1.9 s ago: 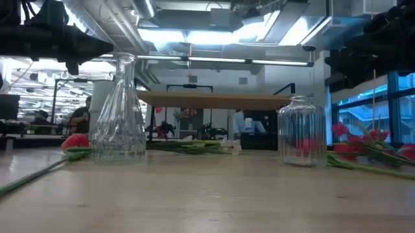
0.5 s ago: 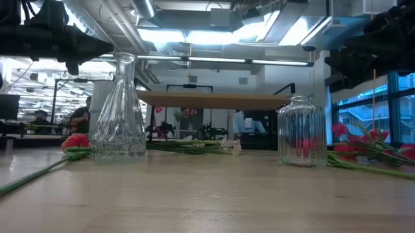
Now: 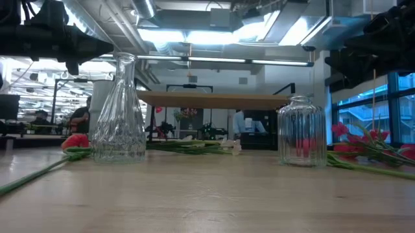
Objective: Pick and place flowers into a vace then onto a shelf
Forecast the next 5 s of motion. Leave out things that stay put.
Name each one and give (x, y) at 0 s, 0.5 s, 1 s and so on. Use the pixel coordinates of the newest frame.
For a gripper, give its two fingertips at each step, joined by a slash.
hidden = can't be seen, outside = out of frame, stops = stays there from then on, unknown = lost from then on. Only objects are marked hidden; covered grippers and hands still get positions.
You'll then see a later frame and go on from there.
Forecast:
robot's right gripper: (343, 45)/(325, 61) (341, 46)/(324, 63) (316, 70)/(316, 81) (317, 83)/(327, 89) (317, 83)/(327, 90) (317, 82)/(326, 89) (309, 63)/(316, 72) (292, 54)/(300, 60) (335, 74)/(352, 81) (355, 87)/(380, 90) (375, 118)/(407, 116)

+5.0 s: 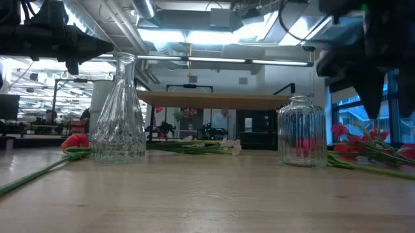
short ribbed glass vase: (302, 131) (302, 131) (302, 131) (302, 131) (302, 131) (302, 131) (302, 131) (307, 131) (334, 130) (339, 129) (361, 129)
bunch of small pink flowers: (379, 146) (379, 146) (379, 145) (375, 144) (311, 59) (271, 12) (264, 25) (254, 42) (244, 55) (248, 53) (268, 46)
pink tulip with green stem: (350, 162) (350, 162) (350, 162) (350, 162) (350, 162) (350, 162) (350, 162) (352, 163) (359, 163) (363, 163) (363, 163)
robot's right gripper: (376, 121)/(408, 119) (383, 166)/outside (394, 171)/(414, 172) (398, 165)/(400, 165) (287, 49)/(287, 49) (269, 10)/(269, 11) (256, 38)/(256, 39) (255, 65)/(255, 66) (253, 79)/(254, 80) (254, 68)/(255, 68) (276, 66)/(276, 66)

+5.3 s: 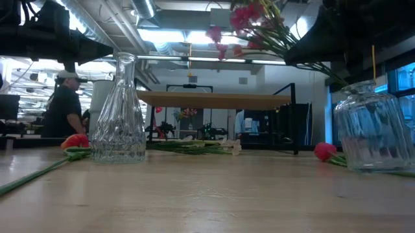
short ribbed glass vase: (373, 129) (387, 128) (399, 129) (401, 129) (413, 129) (414, 129) (414, 129) (414, 129) (400, 129) (366, 130) (343, 130)
bunch of small pink flowers: (280, 43) (289, 36) (296, 31) (297, 30) (302, 23) (308, 17) (306, 15) (307, 16) (300, 20) (279, 24) (263, 25)
robot's right gripper: (284, 61)/(284, 61) (291, 51)/(291, 52) (298, 46)/(299, 47) (299, 46)/(300, 47) (309, 39)/(309, 43) (312, 38)/(311, 48) (345, 22)/(341, 40) outside outside outside (377, 139)/(372, 146)

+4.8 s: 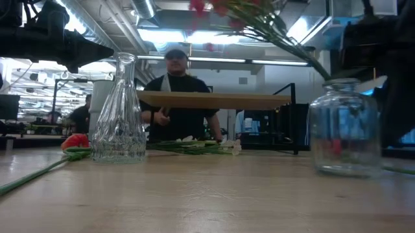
short ribbed glass vase: (345, 130) (339, 131) (337, 131) (337, 131) (337, 131) (337, 131) (337, 131) (331, 131) (335, 130) (340, 131) (340, 131)
bunch of small pink flowers: (266, 26) (259, 24) (256, 23) (256, 23) (256, 23) (256, 23) (256, 23) (255, 27) (263, 27) stops
pink tulip with green stem: (363, 163) (363, 163) (363, 163) (363, 163) (363, 163) (363, 163) (363, 163) (363, 163) (371, 162) stops
robot's right gripper: (386, 139)/(380, 147) (377, 139)/(372, 147) (377, 139)/(373, 147) (394, 146)/(392, 154) outside (369, 150)/(376, 154) (351, 162)/(356, 165) (356, 165)/(362, 167) (372, 168)/(379, 169) (372, 155)/(378, 155) (368, 153)/(372, 154)

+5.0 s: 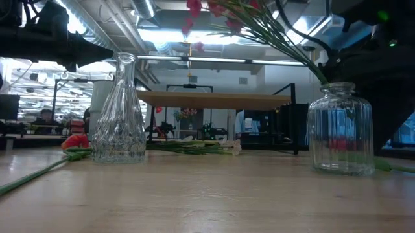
pink tulip with green stem: (372, 162) (372, 162) (372, 162) (364, 123) (357, 84) (337, 30) (316, 7) (305, 10) (303, 15) (300, 20) (297, 25)
robot's right gripper: (368, 153)/(372, 154) (373, 154)/(373, 154) (402, 186)/(399, 182) (407, 186)/(407, 186) (399, 128)/(399, 128) (320, 8)/(320, 8) outside outside (297, 3)/(297, 3) (295, 17)/(296, 18) (296, 13)/(297, 20)

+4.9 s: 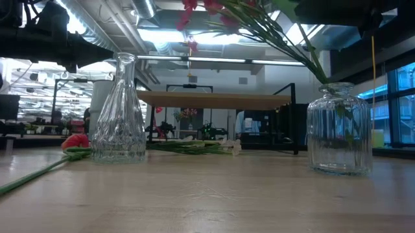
short ribbed glass vase: (339, 131) (339, 131) (339, 131) (339, 131) (339, 131) (334, 131) (331, 129) (333, 126) (279, 44) (262, 48) (253, 72)
bunch of small pink flowers: (257, 24) (257, 24) (257, 24) (257, 24) (257, 24) (253, 25) (250, 23) (246, 44) (249, 8) (244, 8) (233, 27)
pink tulip with green stem: (297, 25) (296, 25) (296, 25) (296, 25) (296, 25) (292, 27) (288, 23) (283, 37) hidden (248, 6) (239, 23)
robot's right gripper: (295, 15)/(296, 21) outside outside outside (370, 74)/(352, 90) (335, 81)/(323, 95) (327, 95)/(318, 107) (323, 91)/(317, 100) (271, 1)/(273, 14) (256, 29)/(261, 33) (247, 59)/(253, 61)

